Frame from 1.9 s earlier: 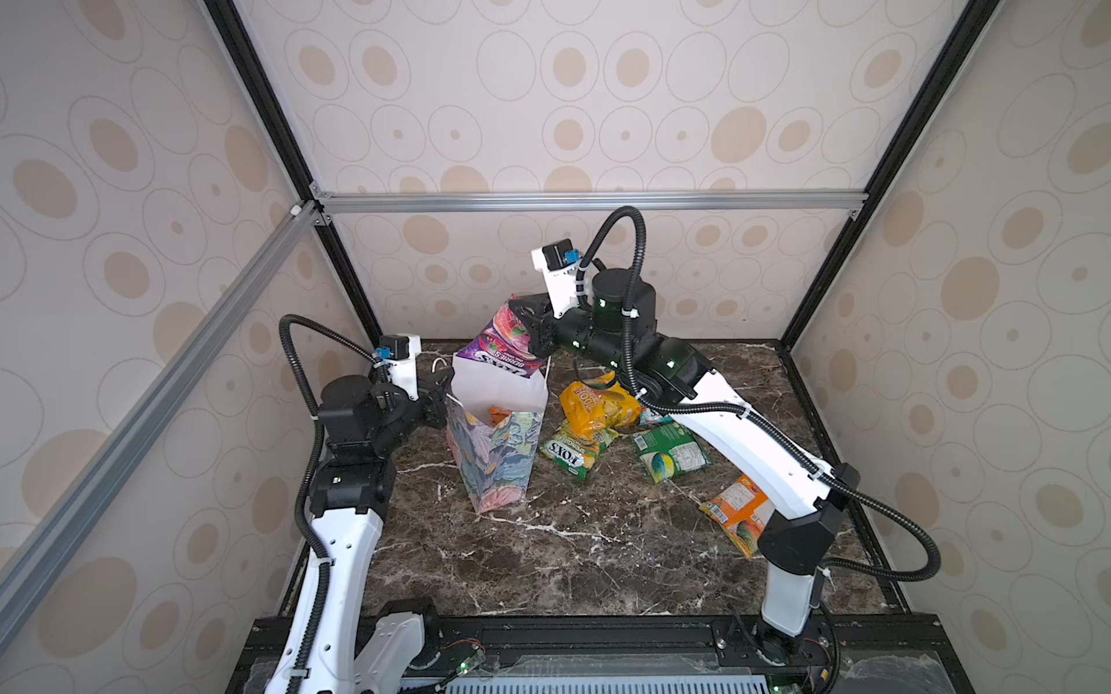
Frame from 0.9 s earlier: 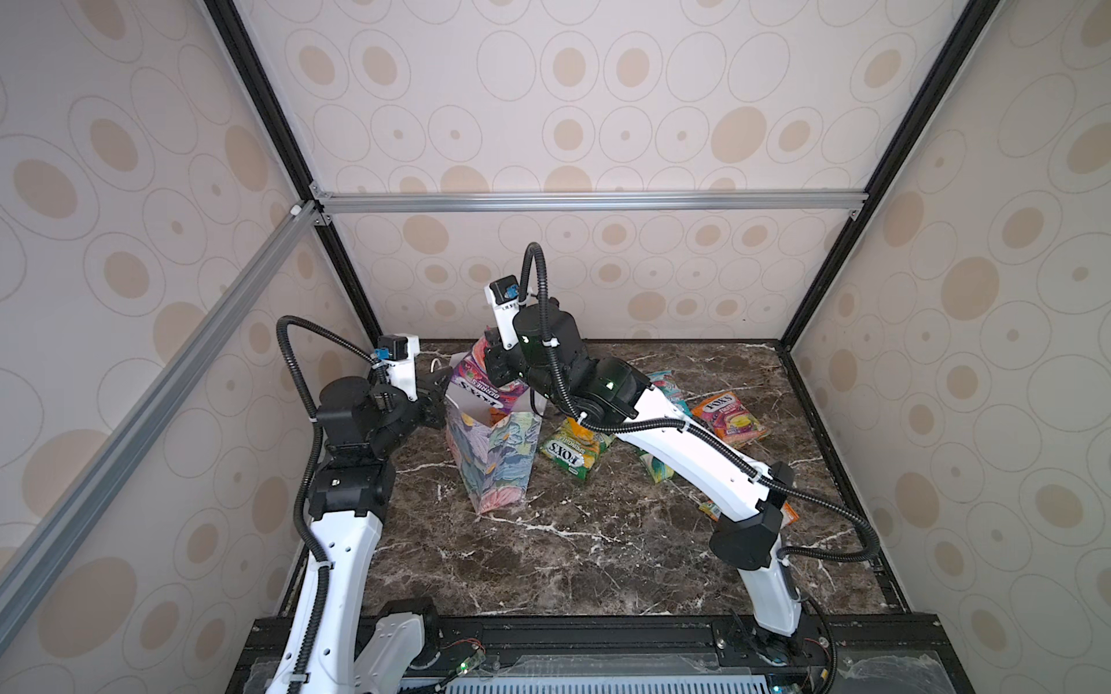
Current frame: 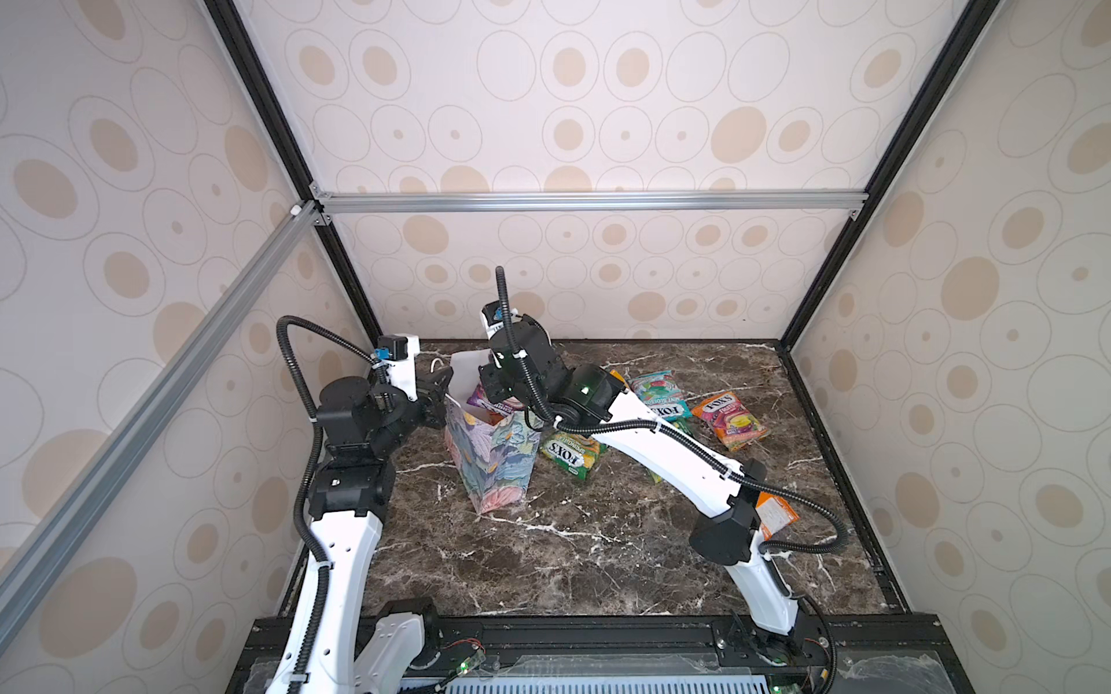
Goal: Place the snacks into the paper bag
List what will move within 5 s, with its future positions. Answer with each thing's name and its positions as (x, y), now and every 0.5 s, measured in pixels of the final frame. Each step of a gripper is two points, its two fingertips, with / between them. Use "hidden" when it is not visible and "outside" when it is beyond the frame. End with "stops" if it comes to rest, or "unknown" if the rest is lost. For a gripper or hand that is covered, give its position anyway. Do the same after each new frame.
left gripper: (448, 370)/(451, 373) (448, 370)/(451, 373) (448, 369)/(451, 372) (448, 368)/(451, 371) (446, 368)/(450, 371) (444, 368)/(448, 371) (441, 369)/(447, 376) (437, 371)/(446, 380) (434, 373)/(445, 383) (430, 378)/(443, 388) (427, 382)/(441, 396)
right gripper: (479, 378)/(484, 373) (472, 389)/(477, 383) (468, 393)/(482, 383) (464, 397)/(486, 382) (458, 375)/(483, 366) (559, 354)/(578, 347) (549, 353)/(566, 346) (539, 352)/(554, 344) (529, 354)/(544, 347) (534, 357)/(550, 349) (553, 360)/(571, 352)

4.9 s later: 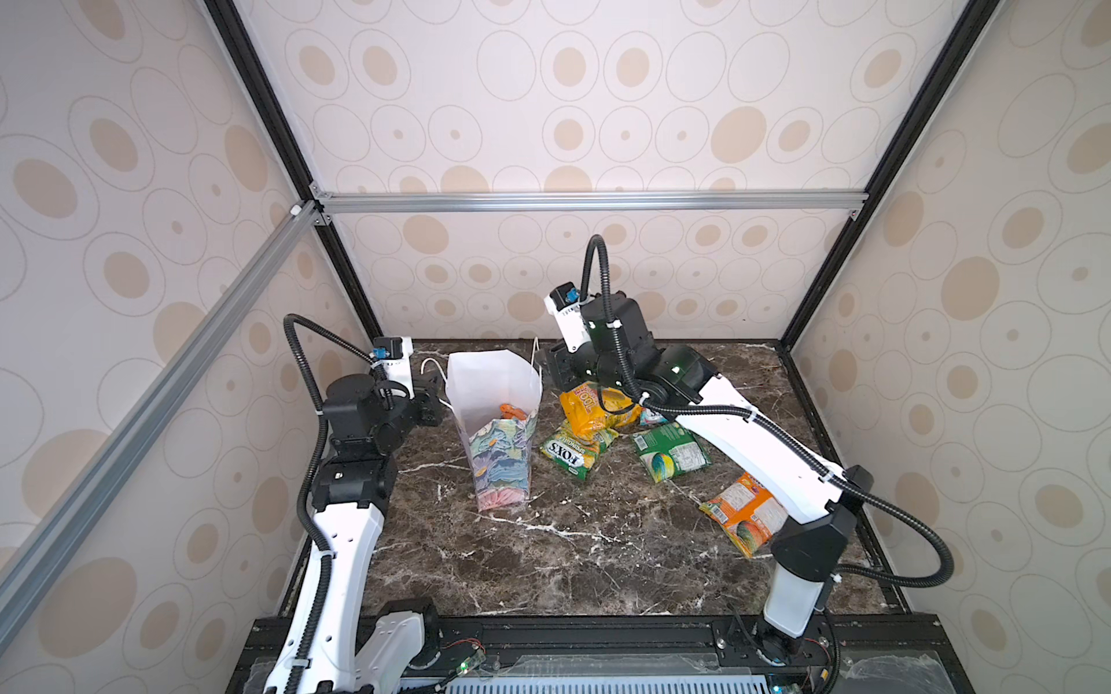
right gripper: (545, 359)/(562, 350) (603, 389)/(622, 381) (642, 444)/(662, 435) (664, 500)/(685, 490) (677, 526)/(701, 517) (677, 524)/(703, 517) (677, 524)/(703, 517) (678, 524)/(704, 517) (694, 506)/(720, 505) (717, 479)/(742, 488) (733, 463)/(757, 477)

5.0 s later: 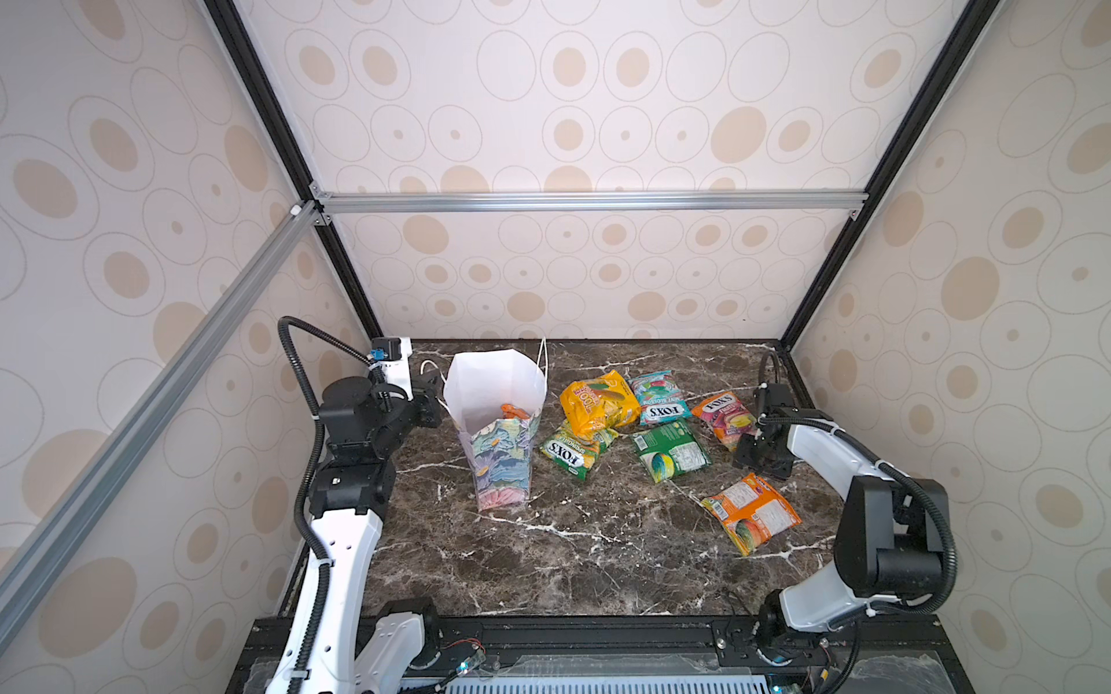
orange snack packet: (750, 512) (750, 512) (750, 514) (748, 519) (748, 522) (747, 522) (735, 518) (708, 514) stops
right gripper: (733, 463)/(757, 477) (733, 466)/(757, 480) (734, 468)/(757, 481) (733, 467)/(748, 477) (729, 463)/(743, 474) (727, 464)/(743, 478) (695, 482)/(716, 496) (671, 475)/(689, 485) (714, 483)/(728, 497) (709, 495)/(723, 509) (707, 499)/(720, 513)

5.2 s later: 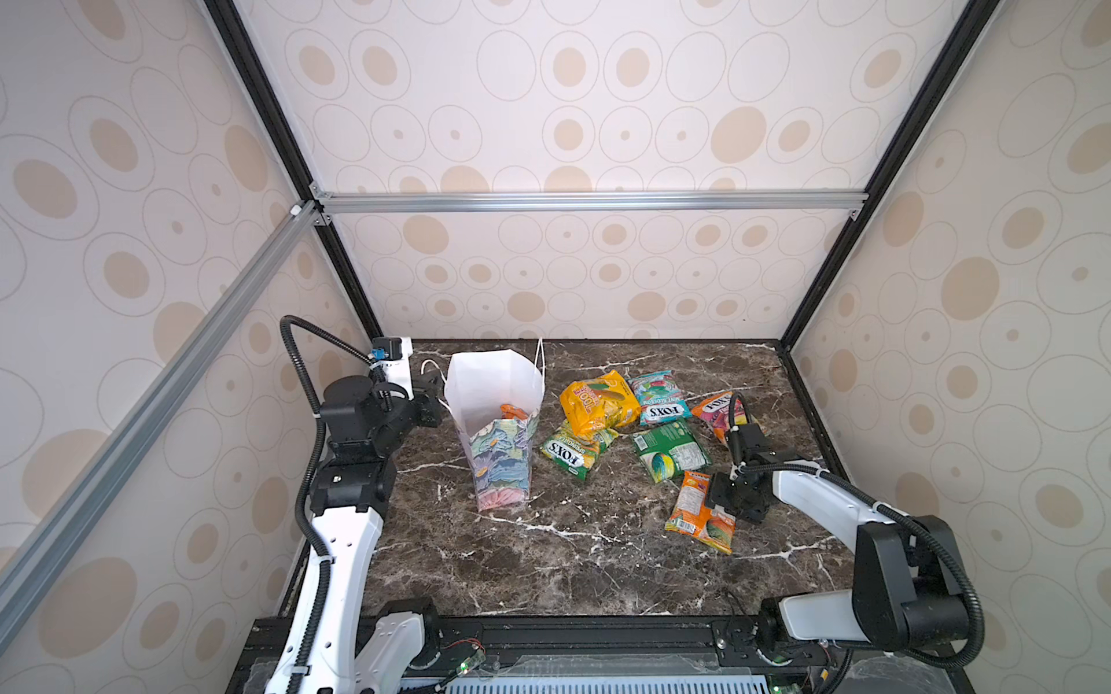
orange snack packet: (703, 514) (698, 510) (699, 510) (706, 498) (712, 478) (709, 462) (698, 436) (669, 395) (626, 356) (583, 349) (541, 341)
right gripper: (706, 500)/(719, 514) (710, 503)/(714, 509) (711, 500)/(715, 506) (717, 484)/(720, 489) (720, 467)/(723, 472) (718, 454)/(721, 459) (708, 428)/(711, 433) (681, 389)/(684, 394) (642, 355)/(645, 360) (598, 346)/(602, 351) (555, 337)/(558, 342)

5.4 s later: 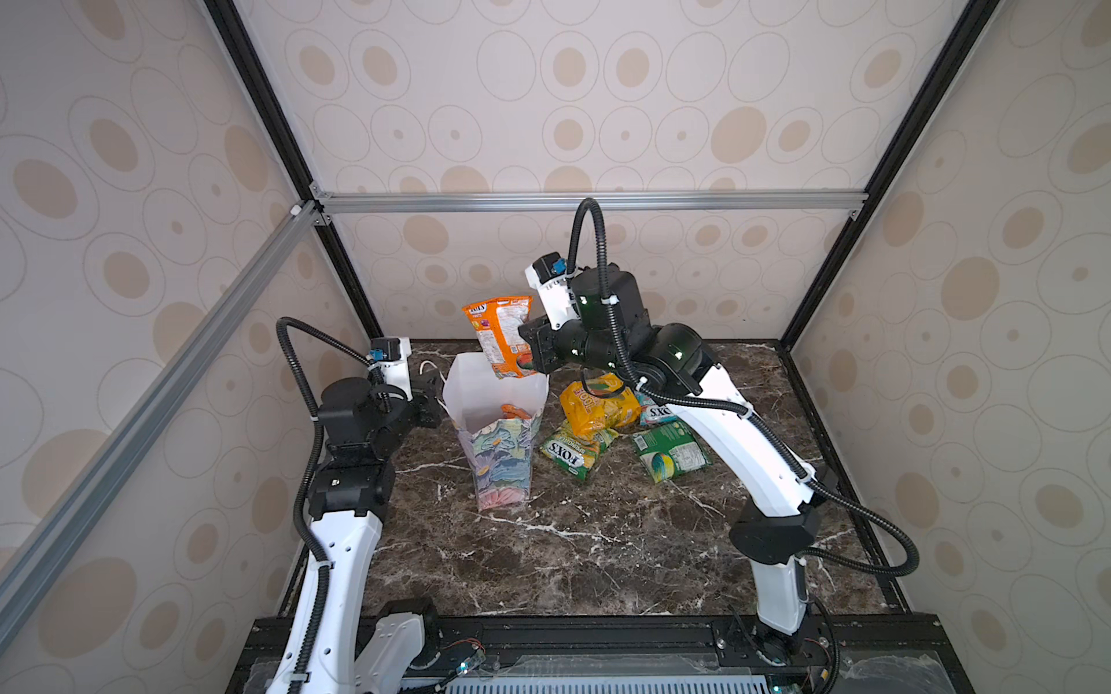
orange snack packet: (503, 335) (499, 360) (498, 373) (493, 382) (491, 389) (488, 395) (484, 413) (477, 433) stops
right gripper: (517, 330)/(521, 335) (510, 352)/(513, 358) (506, 364)/(509, 370) (498, 374)/(502, 379) (493, 382)/(497, 387) (487, 387)/(492, 392) (482, 390)/(490, 400) (486, 388)/(498, 406) (501, 388)/(514, 405) (517, 387)/(530, 404) (614, 389)/(625, 408)

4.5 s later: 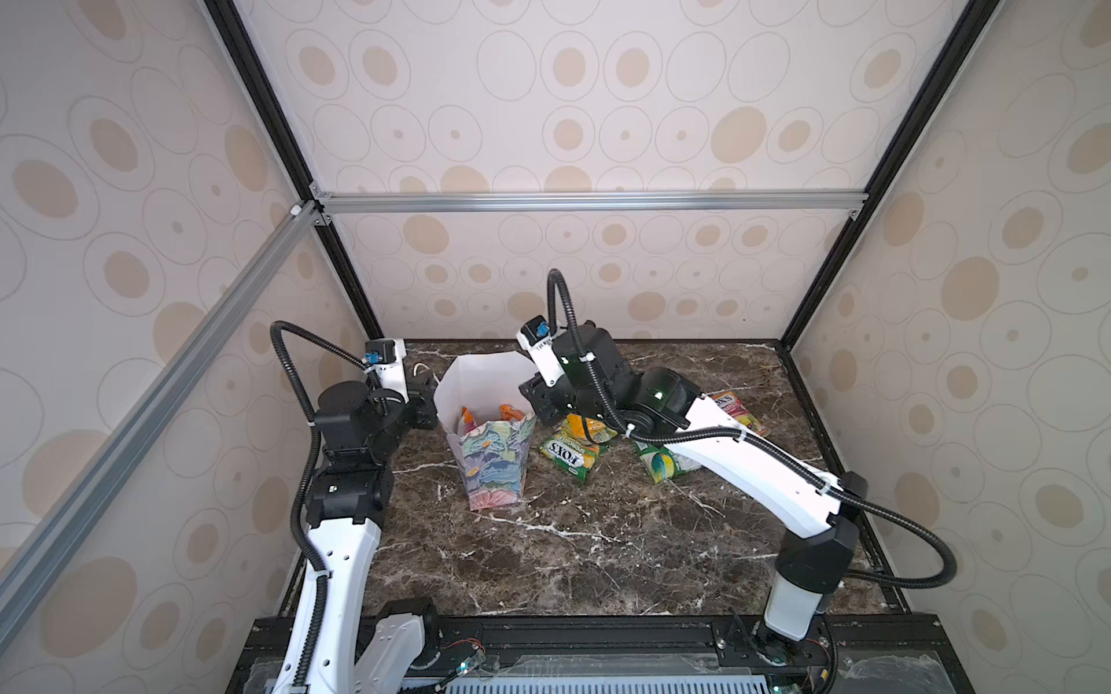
right gripper: (517, 387)/(530, 404) (614, 389)/(625, 408) (650, 416)/(657, 435) (688, 436)/(690, 456) (698, 441)/(697, 461) (701, 442)/(699, 462) stops

